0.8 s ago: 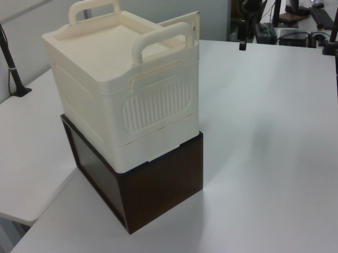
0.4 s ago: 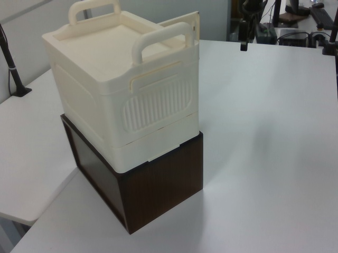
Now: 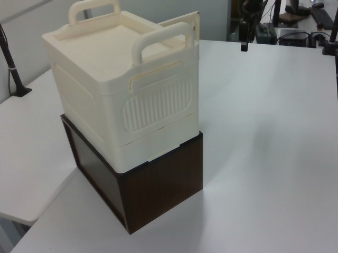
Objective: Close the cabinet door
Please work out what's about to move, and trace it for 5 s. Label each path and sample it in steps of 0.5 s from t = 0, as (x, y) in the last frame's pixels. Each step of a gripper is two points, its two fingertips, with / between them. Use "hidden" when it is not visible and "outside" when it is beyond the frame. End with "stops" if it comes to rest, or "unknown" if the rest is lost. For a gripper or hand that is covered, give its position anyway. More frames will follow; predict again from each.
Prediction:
cream plastic cabinet door: (171, 44) (171, 44) (171, 44) (171, 44) (171, 44) (176, 48) (181, 58) (176, 65) hidden hidden hidden
gripper: (251, 41)/(244, 51) (248, 49)/(247, 50) (239, 41)/(239, 41) (198, 8)/(198, 8) (182, 6)/(182, 6) (187, 21)/(187, 21) (192, 26)/(192, 26) (191, 44)/(191, 44) (191, 52)/(191, 52) (207, 55)/(207, 55) (231, 47)/(231, 48)

